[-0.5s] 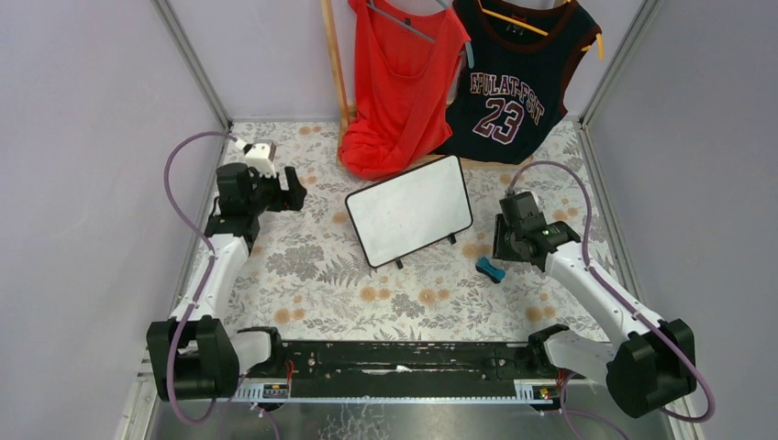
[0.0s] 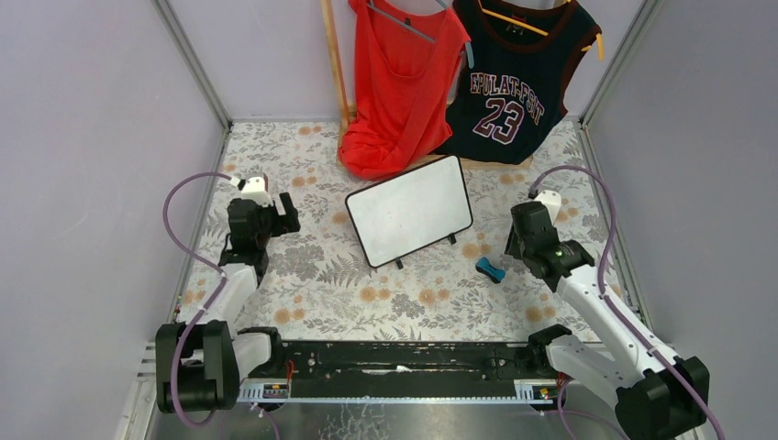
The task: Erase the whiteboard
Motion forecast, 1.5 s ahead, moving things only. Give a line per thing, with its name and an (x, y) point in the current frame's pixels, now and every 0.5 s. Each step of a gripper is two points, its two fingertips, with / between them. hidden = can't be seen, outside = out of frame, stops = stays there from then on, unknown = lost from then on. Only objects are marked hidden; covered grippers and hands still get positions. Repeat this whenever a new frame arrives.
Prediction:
robot's right gripper: (513, 242)/(527, 246) (527, 244)/(541, 248) (525, 235)/(555, 250) (534, 233)/(559, 251)

